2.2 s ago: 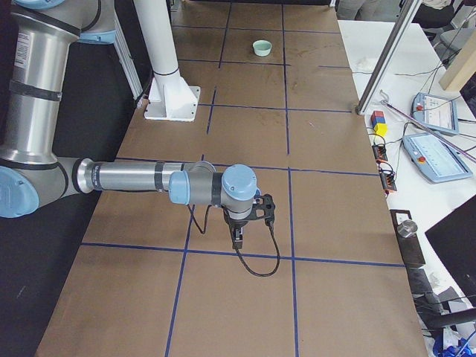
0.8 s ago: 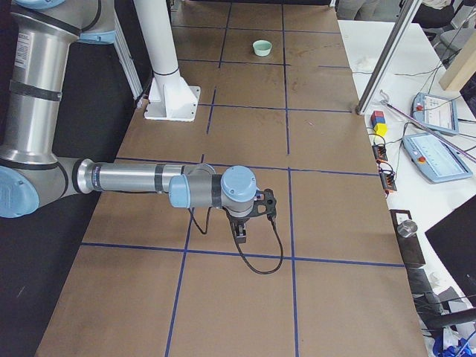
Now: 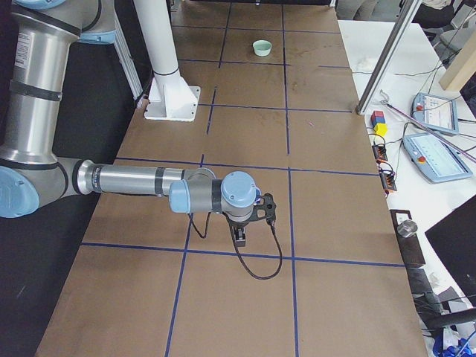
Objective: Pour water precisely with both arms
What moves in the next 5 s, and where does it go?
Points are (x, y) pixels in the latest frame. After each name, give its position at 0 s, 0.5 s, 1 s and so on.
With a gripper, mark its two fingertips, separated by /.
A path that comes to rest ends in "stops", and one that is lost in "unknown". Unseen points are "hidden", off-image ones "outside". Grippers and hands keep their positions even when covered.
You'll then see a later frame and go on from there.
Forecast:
pale green bowl: (262, 48) (262, 48) (262, 48) (262, 48) (264, 49) (266, 51) (268, 60) (264, 80) (261, 91) (260, 98) (259, 103)
robot's left gripper: (258, 7)/(258, 13) (259, 21)/(260, 26) (261, 35)/(262, 40) (261, 42)/(262, 47) (261, 45)/(261, 48) (264, 48)/(264, 48) (269, 58)/(269, 59) (267, 76)/(267, 76) (260, 93)/(260, 93) (259, 99)/(259, 99) (259, 99)/(259, 100)

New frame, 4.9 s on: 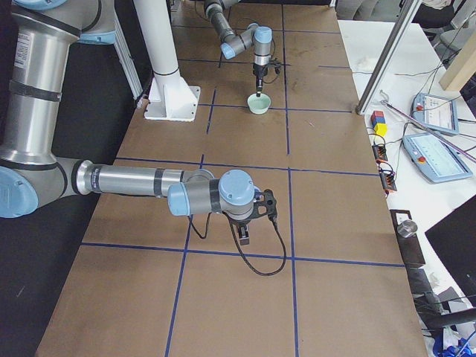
robot's left gripper: (259, 99)/(259, 100) (259, 97)/(259, 100) (260, 84)/(260, 90) (260, 79)/(260, 84) (260, 72)/(261, 77) (262, 67)/(263, 72) stops
robot's right gripper: (240, 212)/(244, 237) (241, 212)/(245, 237) (241, 209)/(245, 233) (244, 199)/(247, 223) (238, 192)/(243, 215) (234, 187)/(238, 210) (234, 186)/(237, 207) (237, 183)/(240, 204) (240, 186)/(242, 206) stops

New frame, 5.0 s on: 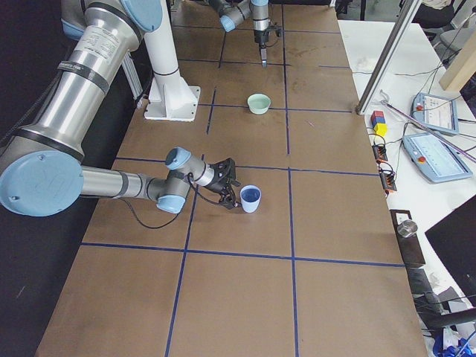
robot's right gripper: (240, 187)/(241, 206) (240, 191)/(241, 210) (240, 192)/(242, 211) (243, 191)/(244, 210) (245, 192)/(246, 210) (246, 191)/(248, 209) (247, 191)/(248, 209) (248, 191)/(250, 209) (251, 191)/(252, 209) (253, 189)/(254, 207) (255, 188)/(256, 206)

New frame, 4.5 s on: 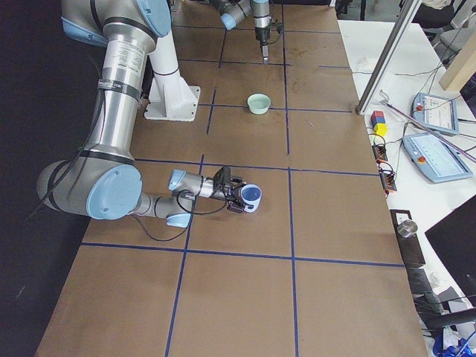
light blue cup: (251, 199) (252, 198) (253, 194) (256, 184) (259, 173) (261, 153) (261, 126) (261, 107) stops
robot's right gripper: (253, 189)/(254, 207) (255, 188)/(256, 206) (256, 188)/(258, 205) (258, 188)/(259, 204) (263, 173)/(265, 188) (269, 140)/(271, 151) (267, 112)/(270, 120) (263, 100)/(266, 106) (260, 102)/(263, 105) stops

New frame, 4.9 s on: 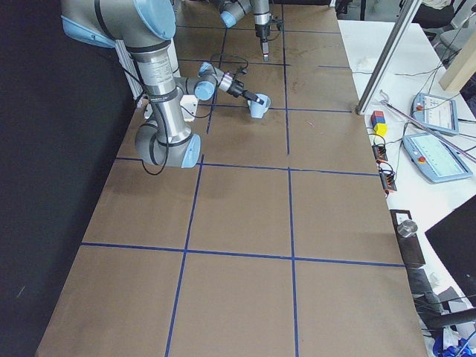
light blue cup: (258, 106) (259, 106) (259, 106) (260, 106) (260, 103) (261, 100) (262, 96) (261, 104) (257, 136) (253, 168) (251, 185)
robot's right gripper: (261, 104)/(264, 104) (260, 105)/(265, 103) (261, 106)/(266, 102) (261, 107)/(266, 102) (261, 105)/(266, 100) (262, 98)/(266, 97) (264, 92)/(267, 95) (264, 99)/(266, 106) (261, 121)/(263, 133) (258, 152)/(259, 168) (255, 182)/(256, 199)

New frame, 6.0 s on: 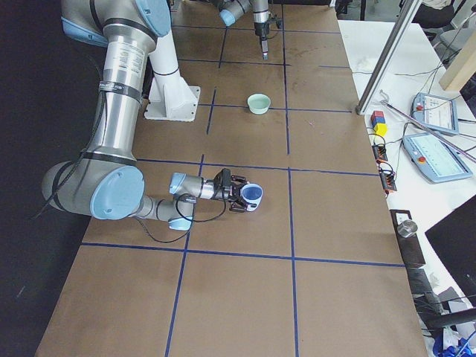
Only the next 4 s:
robot's right gripper: (256, 189)/(257, 205) (257, 186)/(258, 203) (257, 185)/(258, 202) (257, 184)/(258, 203) (256, 183)/(257, 203) (256, 180)/(257, 200) (255, 176)/(257, 196) (258, 174)/(260, 195) (267, 180)/(270, 200)

